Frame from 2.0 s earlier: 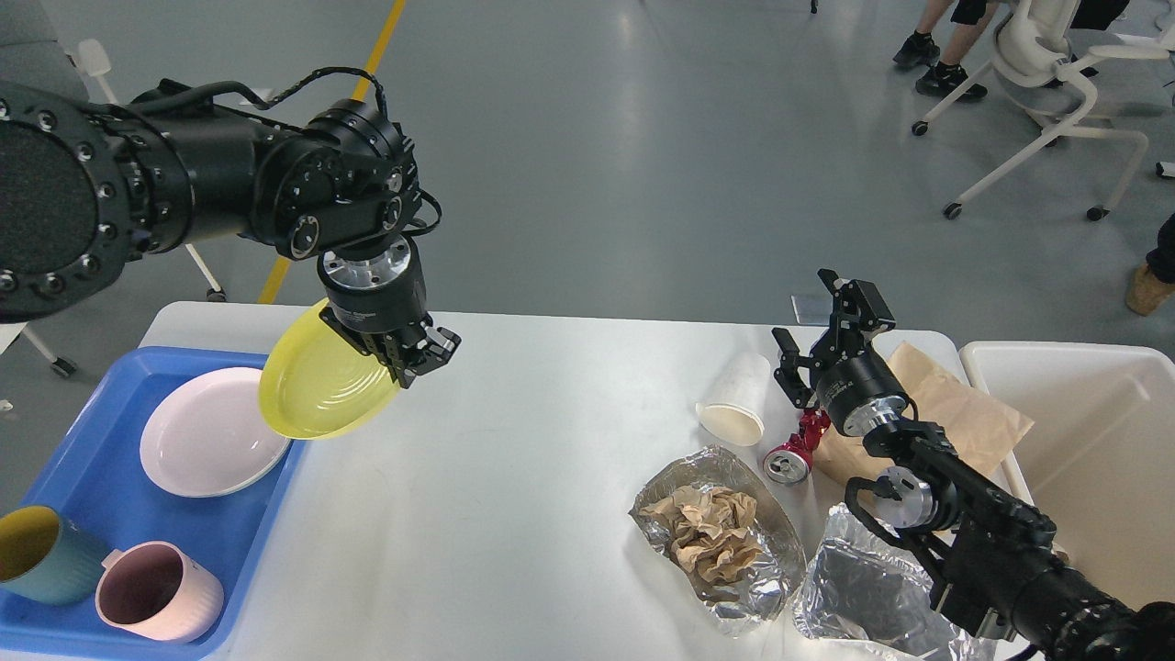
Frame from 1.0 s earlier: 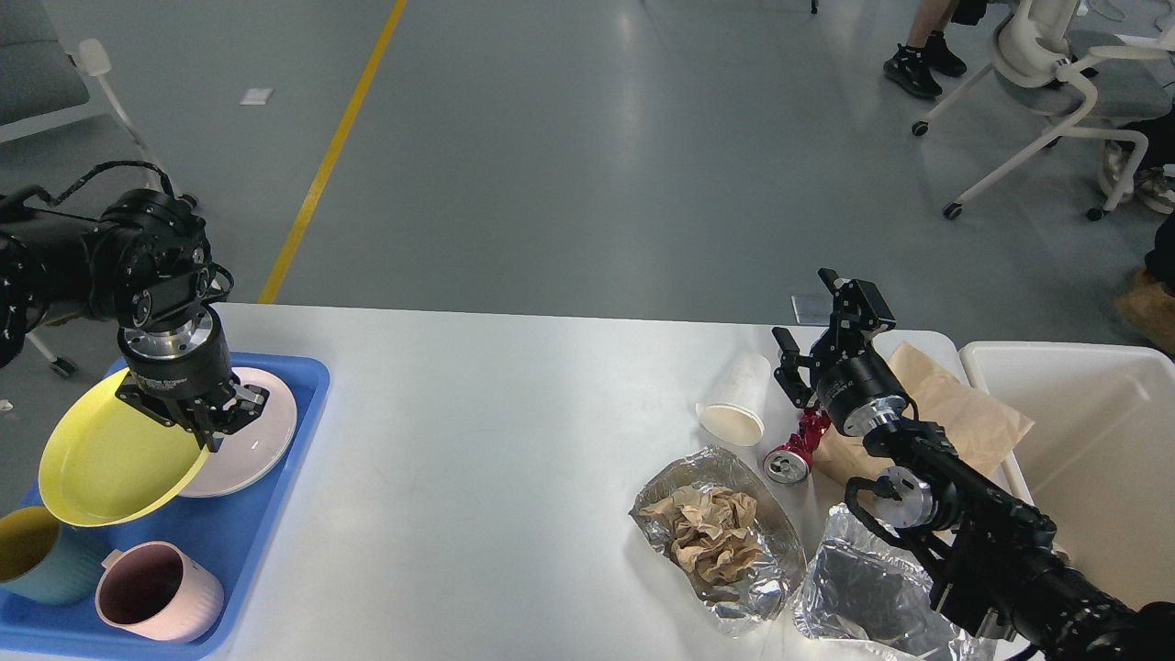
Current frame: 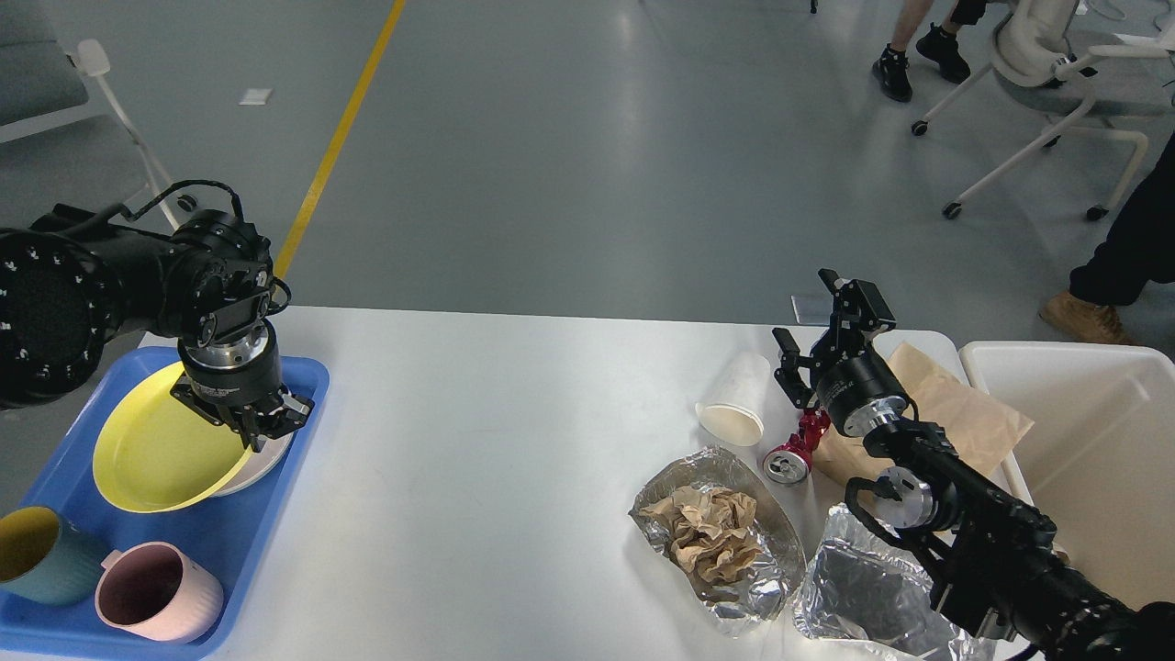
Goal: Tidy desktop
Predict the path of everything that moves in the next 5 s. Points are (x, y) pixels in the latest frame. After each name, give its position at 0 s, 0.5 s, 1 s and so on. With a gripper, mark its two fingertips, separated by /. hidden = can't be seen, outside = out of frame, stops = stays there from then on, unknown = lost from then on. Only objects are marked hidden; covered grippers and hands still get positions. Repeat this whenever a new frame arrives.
yellow plate: (176, 435) (249, 380) (228, 392) (214, 401) (213, 408) (215, 418) (217, 428) stops
robot's left gripper: (252, 442)/(252, 442) (318, 384)/(318, 384) (289, 395)/(289, 395) (274, 417)/(274, 417) (270, 421)/(269, 420) (283, 420)/(265, 414) (295, 429)/(255, 416) (295, 467)/(230, 449) (294, 464)/(210, 454) (324, 373)/(239, 369) (280, 302)/(189, 296)

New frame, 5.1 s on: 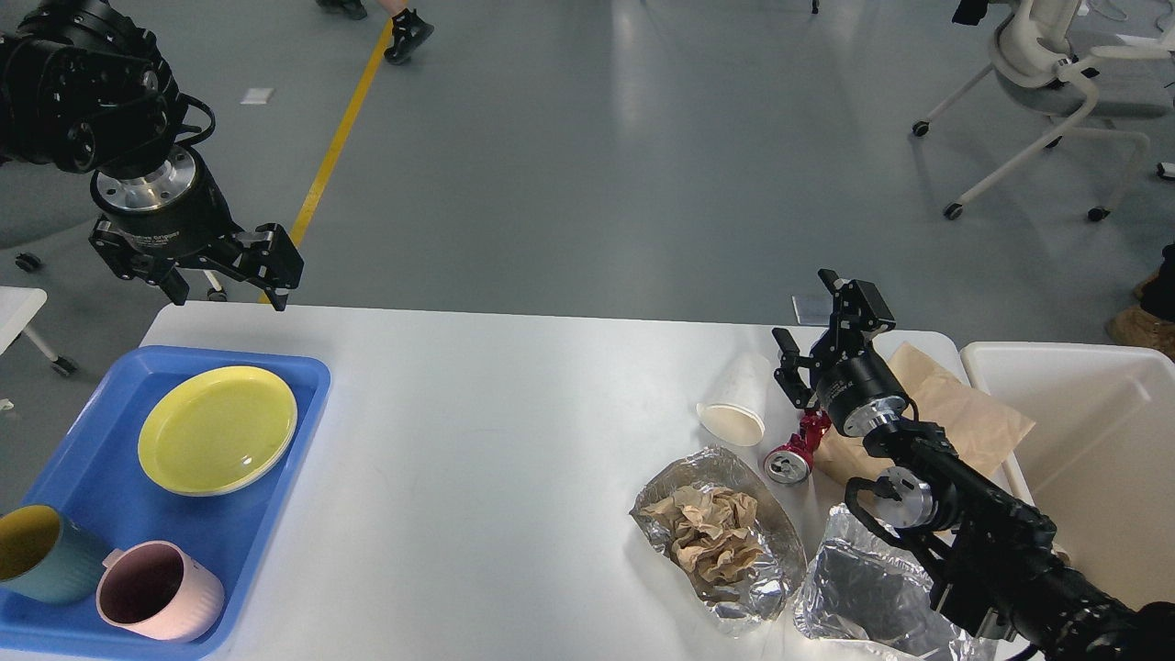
robot's left gripper: (278, 298)/(187, 291) (289, 148)/(215, 185) (228, 26)/(188, 94) (238, 56)/(227, 136) (245, 103)/(236, 179) (304, 126)/(295, 200) (324, 159)/(321, 232) (315, 244)/(327, 312) (302, 270)/(321, 335) (313, 281)/(337, 346) (312, 282)/(337, 346)

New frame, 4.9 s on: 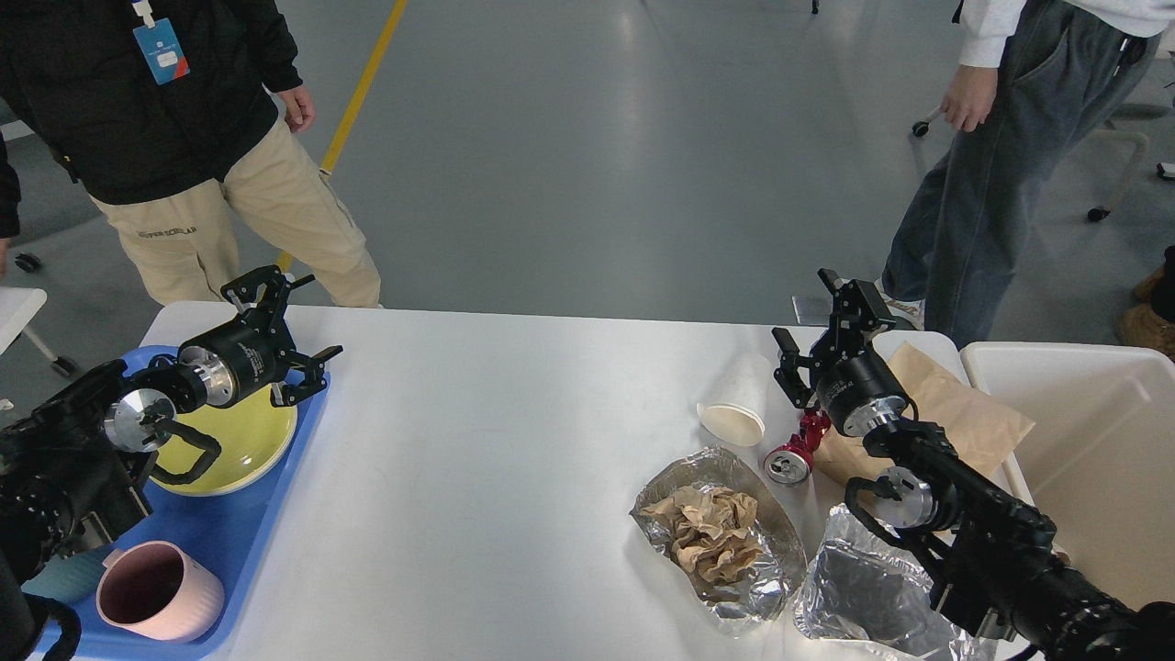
robot's right gripper: (818, 266)/(777, 320) (818, 266)/(777, 320) (818, 266)/(777, 320) (818, 266)/(777, 320) (818, 266)/(777, 320) (818, 266)/(777, 320) (818, 266)/(777, 320) (818, 266)/(777, 320) (836, 235)/(795, 291) (921, 139)/(886, 204) (961, 77)/(942, 149)

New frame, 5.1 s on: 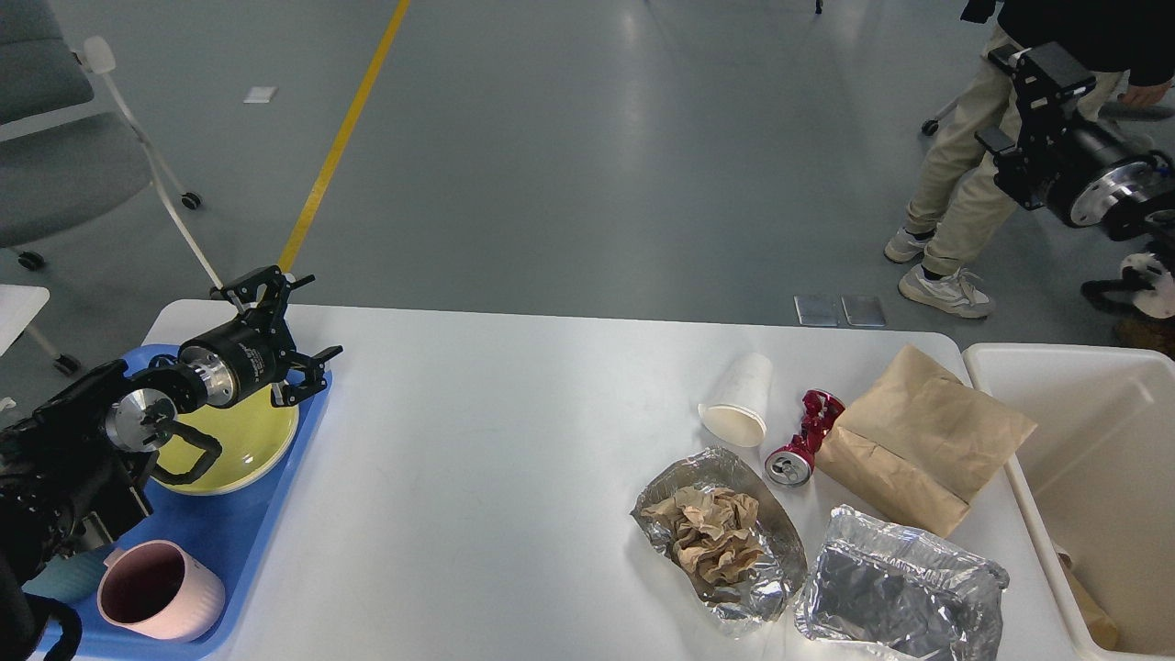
robot's right gripper: (982, 58)/(967, 131) outside/(993, 66) outside/(960, 20) (823, 24)/(892, 41) (849, 155)/(927, 161) (883, 173)/(967, 176) (912, 159)/(1002, 161) (885, 290)/(962, 297) (912, 372)/(983, 380) (963, 405)/(1037, 418) (960, 424)/(1028, 443)

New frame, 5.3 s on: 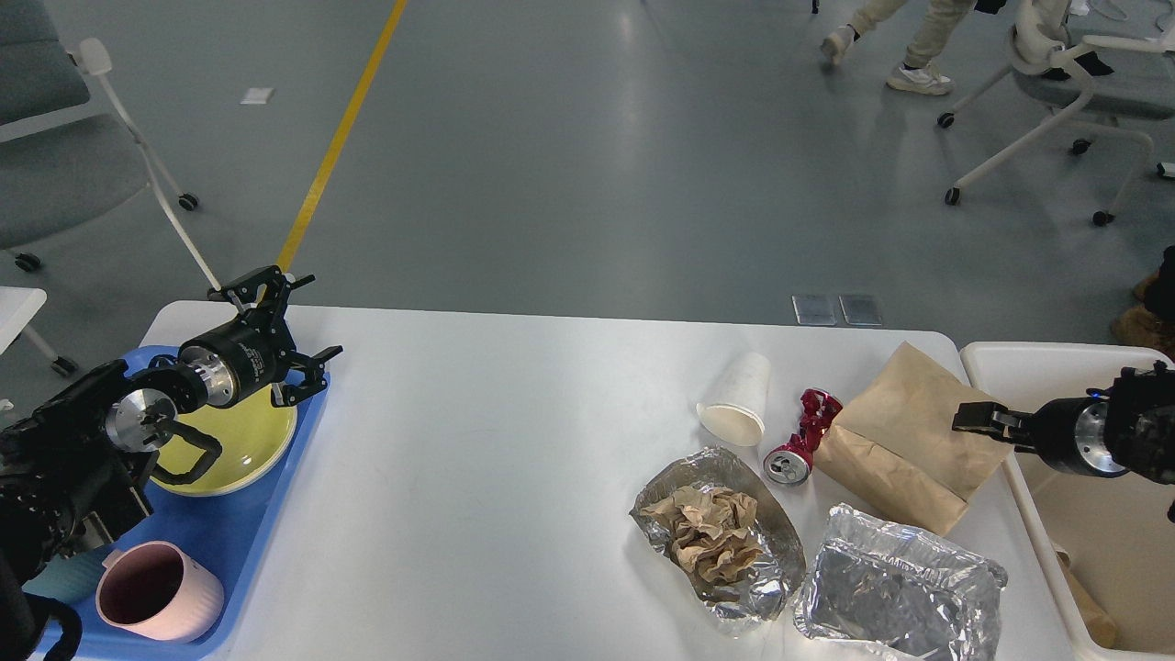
brown paper bag: (922, 437) (913, 434) (912, 432) (935, 428) (948, 418) (1015, 380) (1052, 352) (1112, 372) (1151, 465) (1137, 523) (1125, 549)
robot's right gripper: (958, 423)/(1008, 439) (987, 441)/(987, 441) (985, 441)/(985, 441) (1012, 441)/(1012, 441) (1026, 456)/(1026, 456) (1049, 374)/(1049, 374) (1072, 305)/(1072, 305) (1157, 310)/(1157, 310) outside outside (1160, 461)/outside

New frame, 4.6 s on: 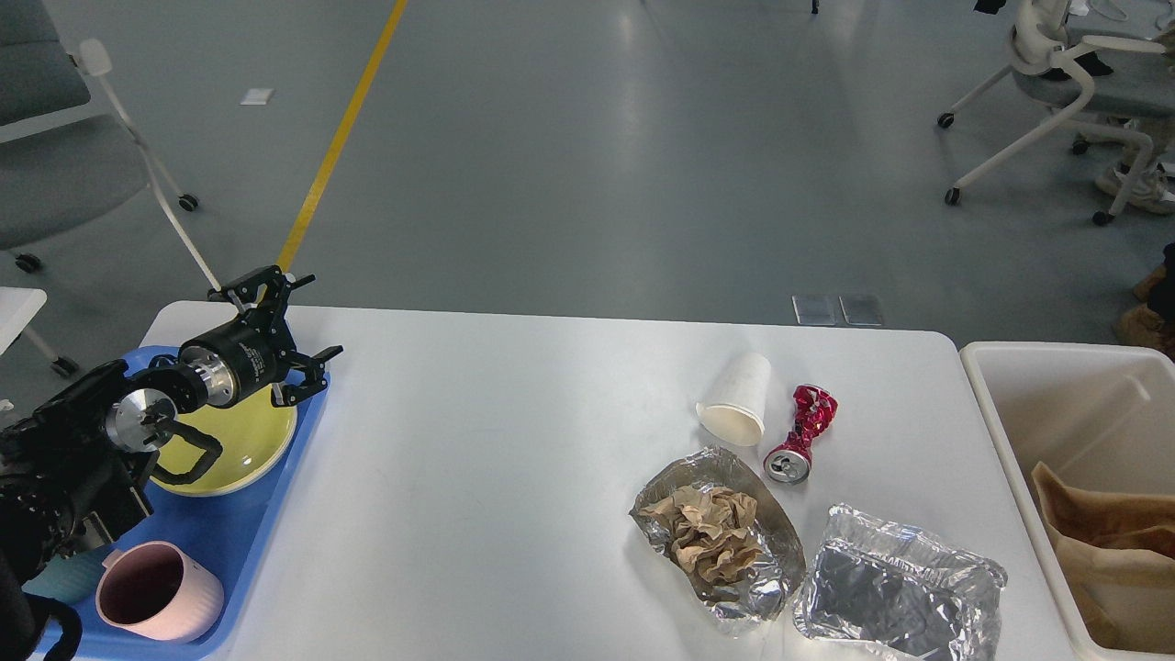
robot's right gripper: outside (1150, 480)/outside outside (1111, 168)/outside (877, 147)/(959, 162) (705, 230)/(772, 224) (660, 283)/(723, 273) (645, 299)/(706, 290) (608, 321)/(668, 311) (632, 300)/(692, 288) (686, 251)/(748, 243)

